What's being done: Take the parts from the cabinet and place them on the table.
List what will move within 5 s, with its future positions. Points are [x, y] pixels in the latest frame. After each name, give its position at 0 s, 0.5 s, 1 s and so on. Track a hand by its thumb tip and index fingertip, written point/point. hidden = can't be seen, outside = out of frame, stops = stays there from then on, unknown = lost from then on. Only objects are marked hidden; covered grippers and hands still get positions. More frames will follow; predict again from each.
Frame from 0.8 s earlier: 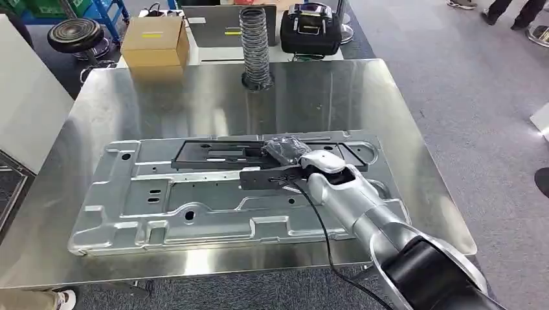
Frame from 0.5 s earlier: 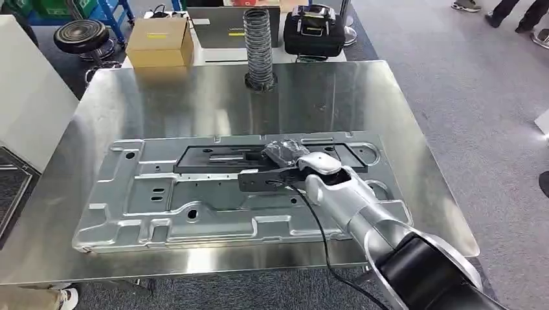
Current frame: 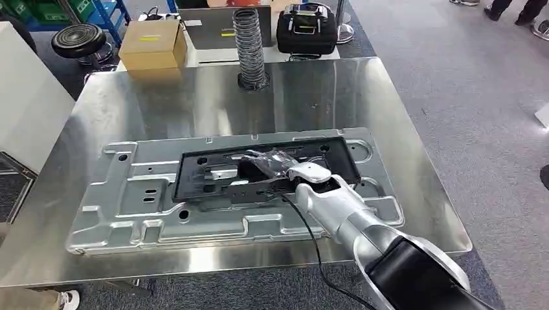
black plastic frame: [267, 169] [282, 170] [281, 164] [280, 159] [274, 142] [268, 121] [266, 103] [266, 88] [267, 73] [270, 54] [259, 41]
right robot hand: [248, 174]/[243, 156] [250, 151]/[238, 98] [369, 169]/[373, 135] [487, 188]/[507, 173] [494, 203]/[511, 189] [456, 236]/[476, 212] outside outside outside outside outside

